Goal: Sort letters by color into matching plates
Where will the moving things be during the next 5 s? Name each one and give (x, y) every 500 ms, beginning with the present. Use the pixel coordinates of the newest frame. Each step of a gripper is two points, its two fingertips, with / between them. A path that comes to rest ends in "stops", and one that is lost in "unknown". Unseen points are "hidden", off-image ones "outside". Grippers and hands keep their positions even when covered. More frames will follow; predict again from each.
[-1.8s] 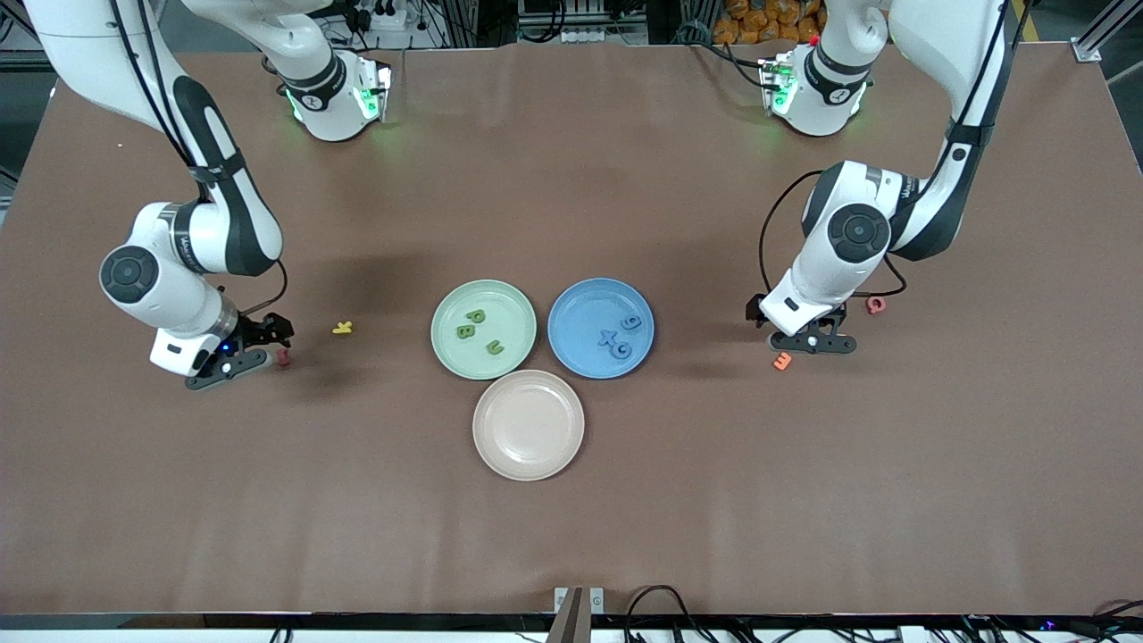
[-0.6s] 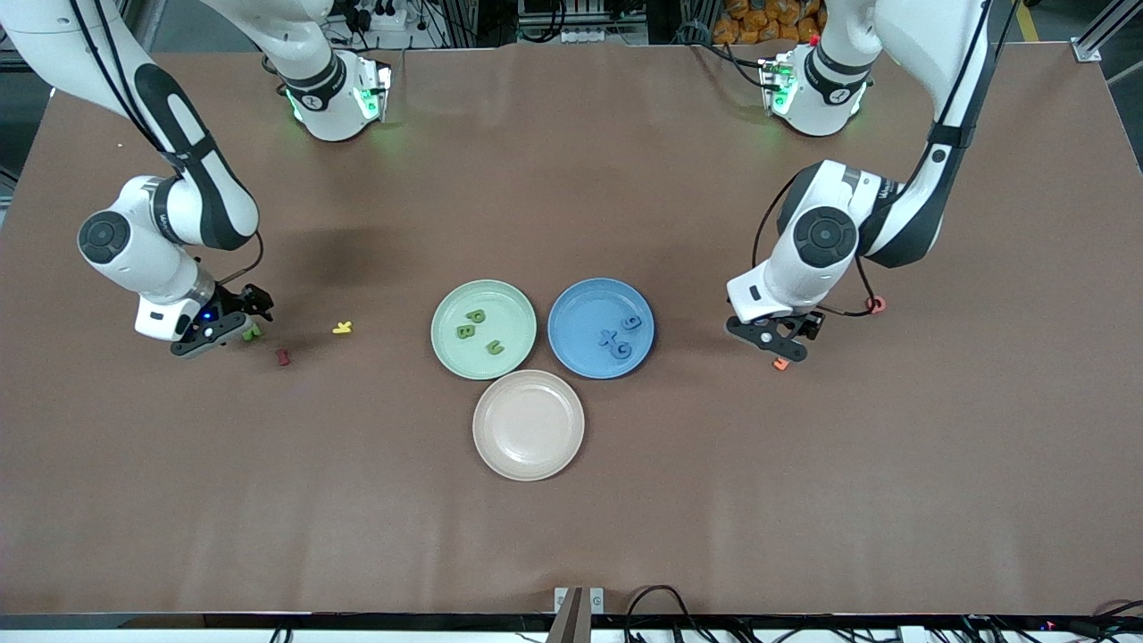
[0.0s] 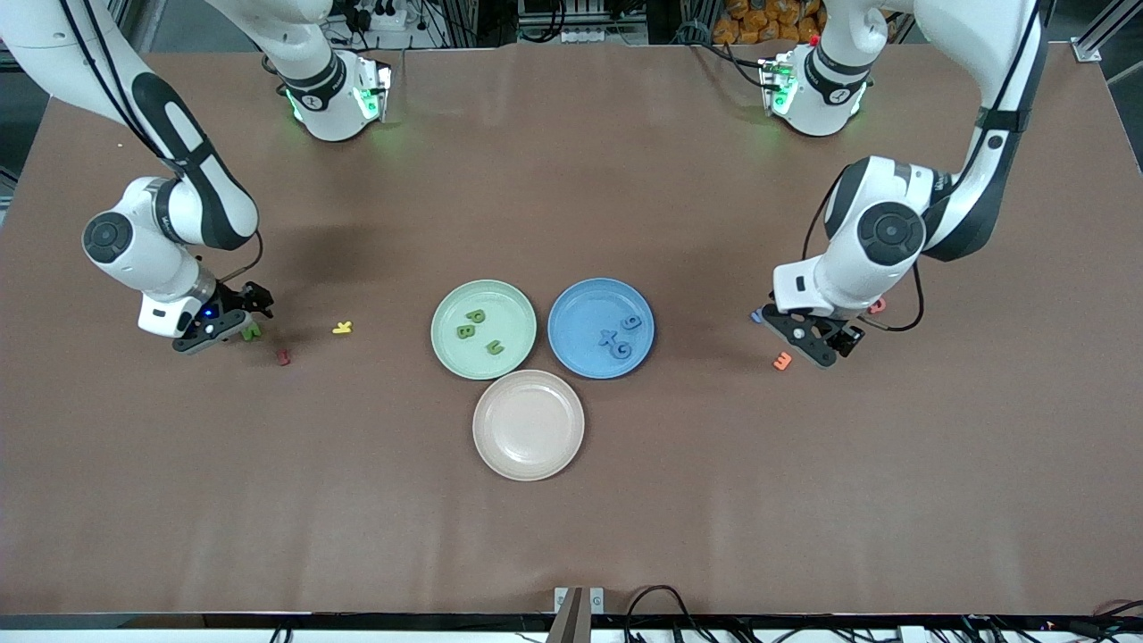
green letter N: (250, 332) (250, 332) (250, 332) (250, 332) (255, 333) (268, 336) (297, 341) (338, 342) (377, 336) (412, 332) (447, 328)
robot's left gripper: (781, 313)/(822, 346) (747, 277)/(772, 320) (755, 295)/(780, 335) (749, 305)/(777, 341) (754, 306)/(785, 340) (753, 304)/(784, 338) (752, 307)/(784, 340) (748, 307)/(780, 339) (747, 307)/(778, 340) (750, 308)/(779, 342) (765, 321)/(781, 337)
robot's right gripper: (226, 336)/(268, 315) (232, 337)/(272, 317) (240, 336)/(266, 323) (245, 334)/(260, 327) (245, 335)/(260, 328) (260, 336)/(276, 333) (288, 339)/(304, 338) (334, 338)/(349, 340) (371, 330)/(385, 334) (411, 317)/(424, 323) (443, 309)/(456, 316)

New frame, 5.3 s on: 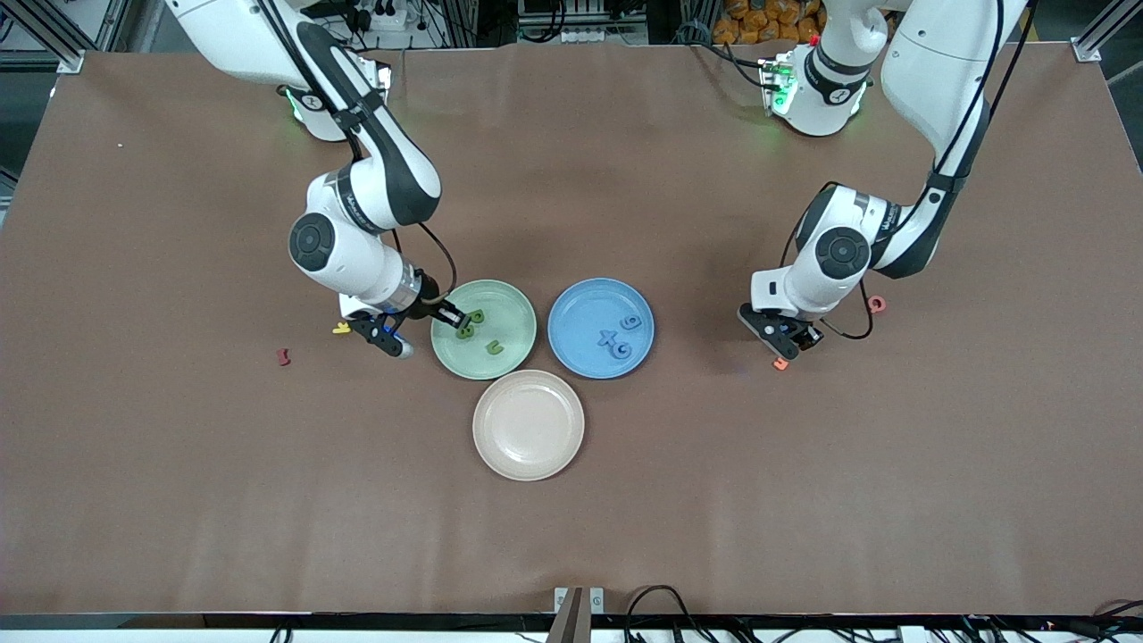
robot's left gripper: (771, 324)/(783, 335) (773, 325)/(786, 335) (755, 328)/(769, 338) (710, 321)/(726, 328) (648, 309)/(664, 313) (603, 303)/(620, 304) (578, 307)/(608, 309) (602, 318)/(648, 326) (656, 344)/(704, 357) (723, 370)/(777, 381) (765, 368)/(824, 384)
robot's right gripper: (454, 314)/(467, 322) (452, 309)/(482, 328) (416, 322)/(453, 341) (328, 350)/(367, 365) (236, 354)/(276, 368) (181, 349)/(224, 361) (166, 350)/(210, 364) (145, 348)/(190, 362) (108, 333)/(155, 347) (75, 300)/(127, 316) (11, 250)/(72, 264)

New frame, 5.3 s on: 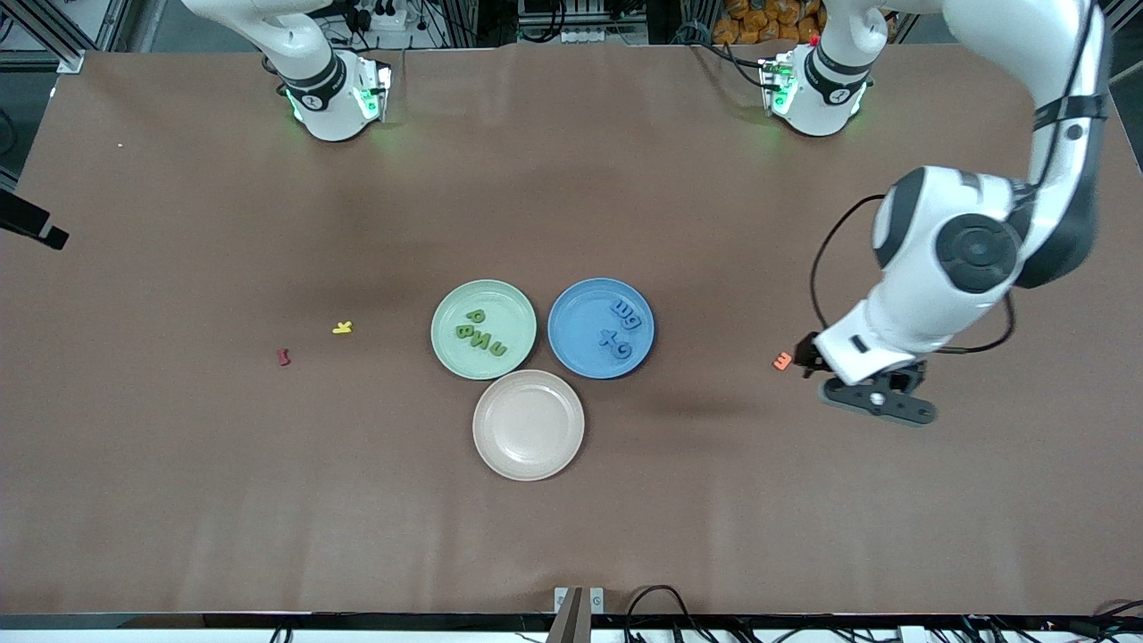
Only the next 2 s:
robot's left gripper: (810, 374)/(872, 389) (938, 342)/(1010, 349) (958, 317)/(1031, 324) (983, 260)/(1060, 270) (1003, 242)/(1081, 251)
robot's right gripper: outside/(64, 243) (38, 221)/(106, 232) (32, 230)/(101, 243) stops

